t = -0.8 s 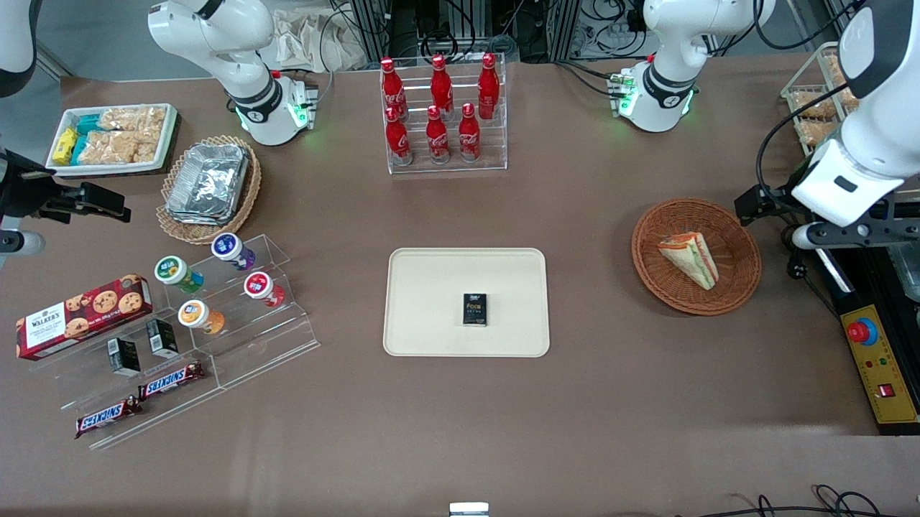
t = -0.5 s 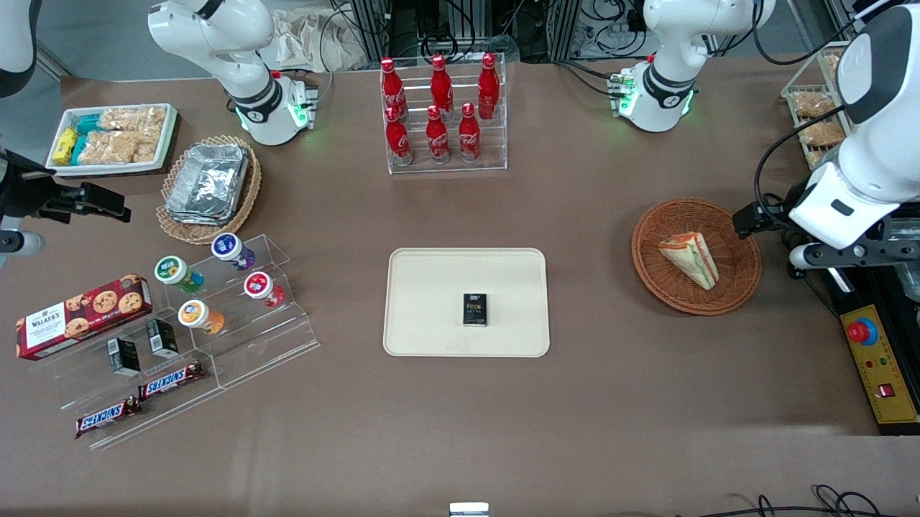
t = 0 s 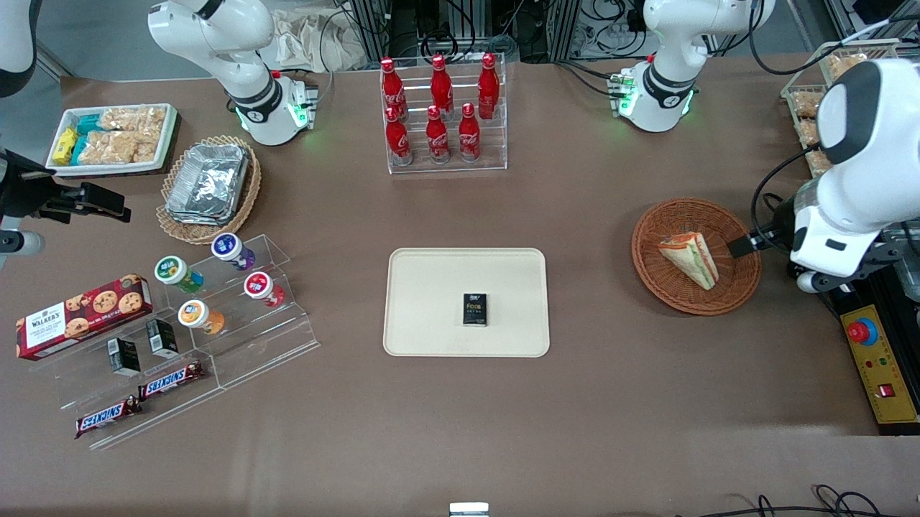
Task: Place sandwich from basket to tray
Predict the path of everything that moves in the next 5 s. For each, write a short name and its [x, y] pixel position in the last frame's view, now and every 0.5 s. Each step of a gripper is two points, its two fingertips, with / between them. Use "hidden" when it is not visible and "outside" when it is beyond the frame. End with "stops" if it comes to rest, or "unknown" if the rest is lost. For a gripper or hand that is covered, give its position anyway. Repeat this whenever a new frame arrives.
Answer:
triangular sandwich: [691, 258] [691, 258] [691, 258] [691, 258] [693, 263] [674, 269] [652, 274] [629, 279] [597, 284] [562, 289] [532, 293]
gripper: [735, 252]/[781, 231] [708, 265]/[738, 238] [690, 273]/[714, 246] [676, 271]/[695, 250] [681, 268]/[690, 258] [715, 255]/[722, 249] [733, 255]/[742, 248] [631, 264]/[642, 260] [561, 276]/[572, 274] [526, 278]/[536, 278] [526, 286]/[535, 286]

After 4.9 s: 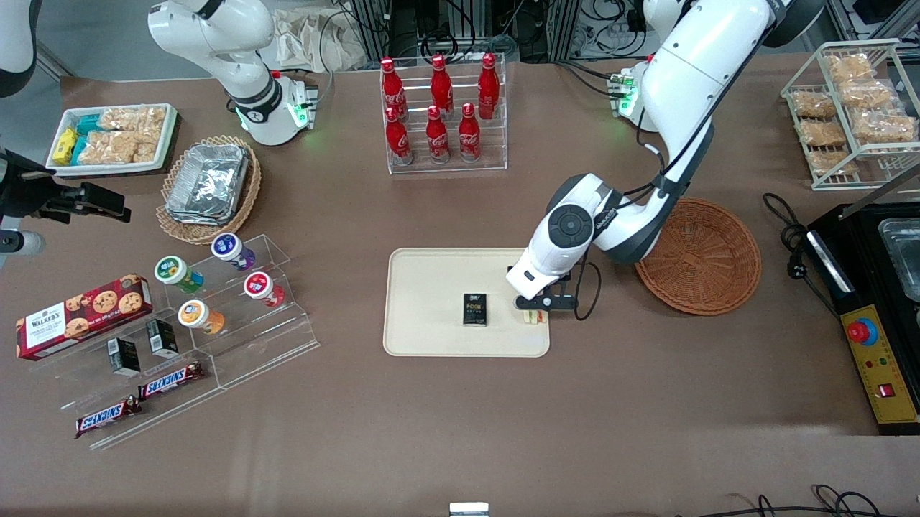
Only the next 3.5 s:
gripper: [526, 285]/[536, 286] [517, 285]/[541, 285] [511, 286]/[548, 287] [531, 287]/[572, 285] [588, 290]/[634, 278] [623, 290]/[670, 272] [711, 268]/[762, 253] [773, 224]/[832, 220]

